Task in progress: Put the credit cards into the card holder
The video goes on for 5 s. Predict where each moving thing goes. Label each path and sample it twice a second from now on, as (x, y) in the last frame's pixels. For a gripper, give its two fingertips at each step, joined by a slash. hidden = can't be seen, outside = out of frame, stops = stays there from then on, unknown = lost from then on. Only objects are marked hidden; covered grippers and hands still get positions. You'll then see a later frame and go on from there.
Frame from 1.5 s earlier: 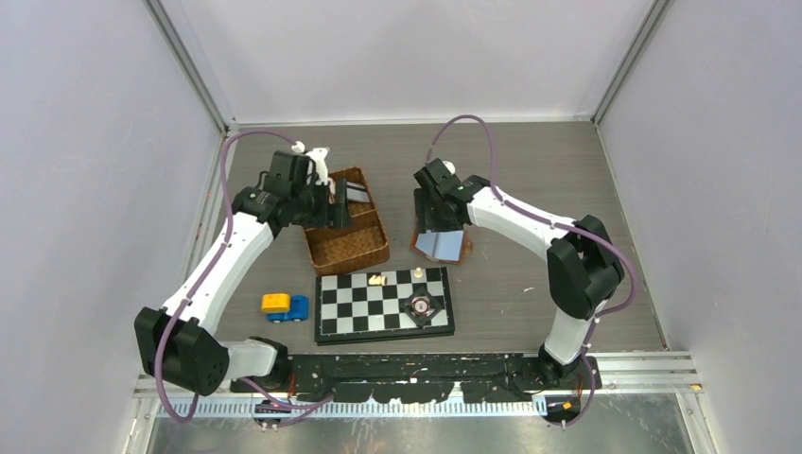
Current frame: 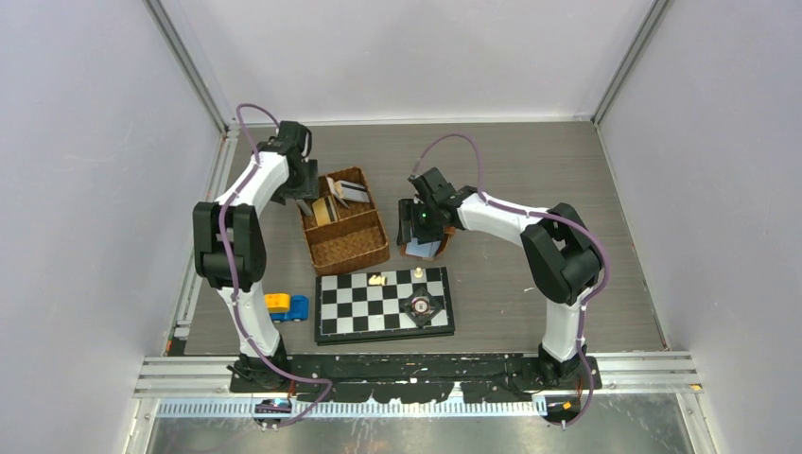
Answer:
black credit card: (305, 207) (304, 206) (303, 206) (301, 205) (303, 201) (303, 200) (303, 198) (307, 182) (324, 177) (373, 189) (391, 204)
robot's left gripper: (285, 203)/(309, 202) (283, 202)/(303, 201) (282, 199)/(300, 197) (286, 196)/(298, 194) (288, 193)/(296, 192) (291, 191)/(295, 190) (299, 192)/(300, 192) (298, 178)/(299, 178) (317, 174)/(318, 174) (366, 184)/(366, 184) (400, 198)/(401, 198)
robot's right gripper: (399, 243)/(418, 242) (400, 244)/(418, 243) (400, 244)/(418, 243) (400, 244)/(418, 243) (400, 246)/(418, 245) (400, 246)/(417, 245) (400, 247)/(417, 246) (400, 246)/(418, 245) (400, 238)/(419, 237) (411, 237)/(430, 236) (421, 240)/(440, 241)

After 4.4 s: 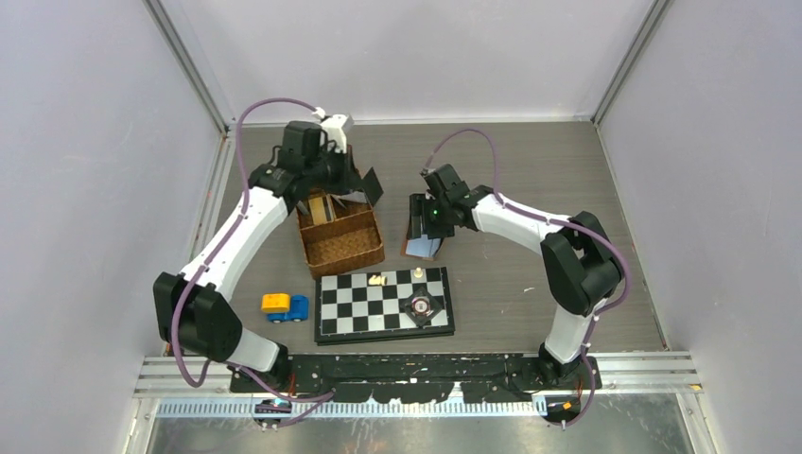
black credit card: (371, 187) (390, 203) (408, 218) (423, 232) (428, 236) (427, 238) (424, 241) (435, 246) (443, 245) stops
robot's left gripper: (361, 183)/(362, 183) (398, 197)/(399, 197) (408, 215)/(409, 215) (413, 225)/(413, 226) (419, 226)/(419, 226) (418, 227)/(418, 227) (413, 224)/(417, 225) (409, 224)/(421, 227) (406, 232)/(422, 238) (406, 235)/(420, 238) (410, 234)/(416, 235)
robot's right gripper: (409, 236)/(429, 236) (421, 240)/(440, 240) (425, 241)/(444, 241) (432, 227)/(449, 232) (428, 227)/(443, 231) (429, 228)/(433, 229) (429, 230)/(429, 230) (444, 240)/(444, 240) (453, 237)/(453, 237) stops

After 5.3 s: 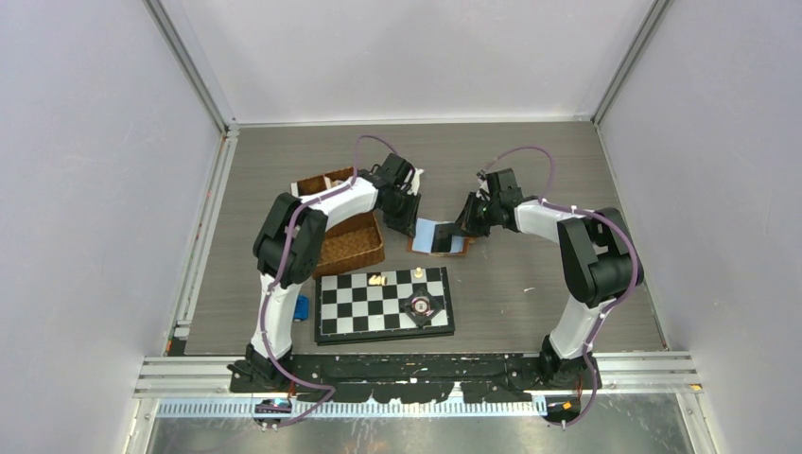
robot's left gripper: (410, 234)/(415, 235) (410, 234)/(414, 234) (410, 234)/(413, 234) (411, 234)/(412, 234) (414, 234)/(415, 234) (415, 234)/(416, 234) (413, 234)/(415, 235) (402, 215)/(420, 220) (345, 193)/(373, 197) (279, 190)/(311, 191) (275, 200)/(305, 201)
robot's right gripper: (451, 232)/(451, 232) (450, 232)/(450, 232) (446, 232)/(446, 232) (437, 231)/(438, 232) (440, 231)/(448, 235) (436, 238)/(441, 241) (432, 238)/(439, 241) (436, 227)/(448, 230) (451, 229)/(469, 233) (459, 235)/(480, 239) (458, 237)/(478, 241)

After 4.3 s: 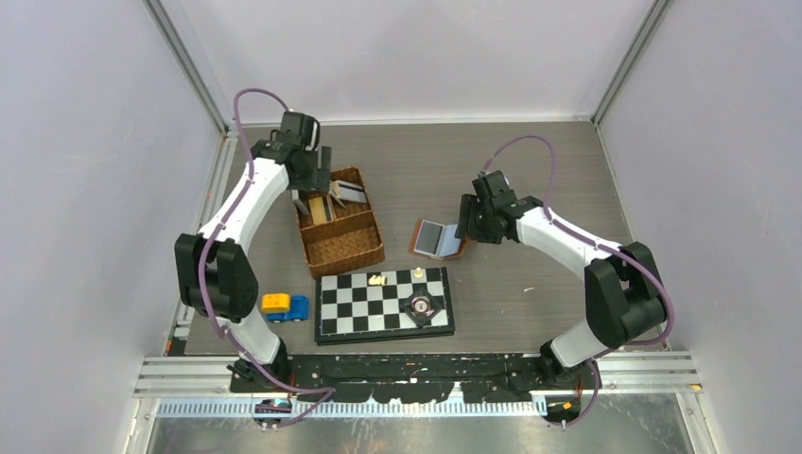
black credit card: (301, 204) (301, 204) (301, 204) (300, 203) (304, 198) (306, 191) (309, 182) (376, 202) (414, 235) (419, 236) (411, 223)
robot's left gripper: (292, 187)/(323, 188) (277, 200)/(307, 201) (271, 200)/(301, 198) (273, 195)/(297, 193) (286, 191)/(292, 190) (293, 190)/(294, 190) (304, 179)/(304, 179) (380, 204)/(381, 204) (409, 229)/(409, 229) (412, 224)/(417, 233) (416, 227)/(416, 227)
robot's right gripper: (458, 235)/(478, 238) (458, 236)/(478, 240) (457, 236)/(477, 240) (457, 236)/(477, 241) (457, 236)/(476, 241) (457, 237)/(476, 241) (462, 224)/(484, 229) (437, 220)/(451, 219) (425, 236)/(430, 234) (426, 221)/(426, 221) (427, 211)/(434, 209)

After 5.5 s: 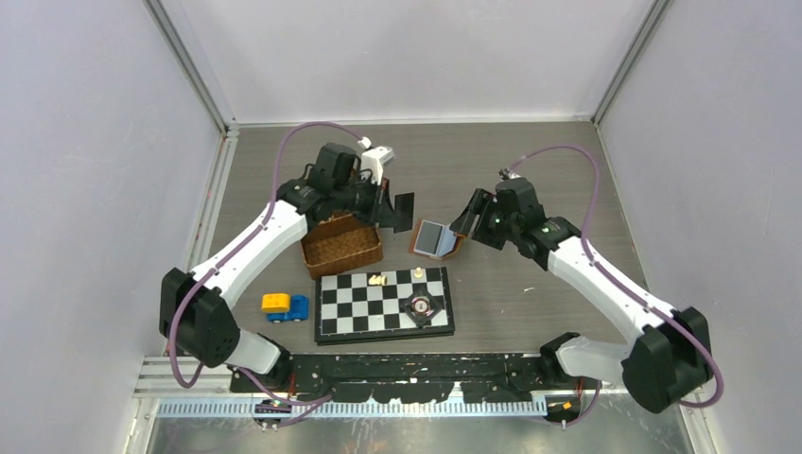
black credit card: (403, 212) (404, 217) (424, 224) (438, 225) stops
robot's left gripper: (398, 222)/(399, 223) (395, 227)/(396, 227) (419, 236)/(420, 236) (437, 235)/(437, 235) (429, 228)/(429, 228) (429, 232)/(430, 232) stops
robot's right gripper: (452, 227)/(472, 236) (452, 238)/(466, 243) (465, 239)/(466, 239) (468, 236)/(469, 236) (469, 239)/(470, 239) (468, 238)/(469, 239) (466, 237)/(471, 239) (461, 237)/(475, 241) (460, 241)/(468, 243) (464, 241)/(466, 242) (466, 242)/(466, 242)

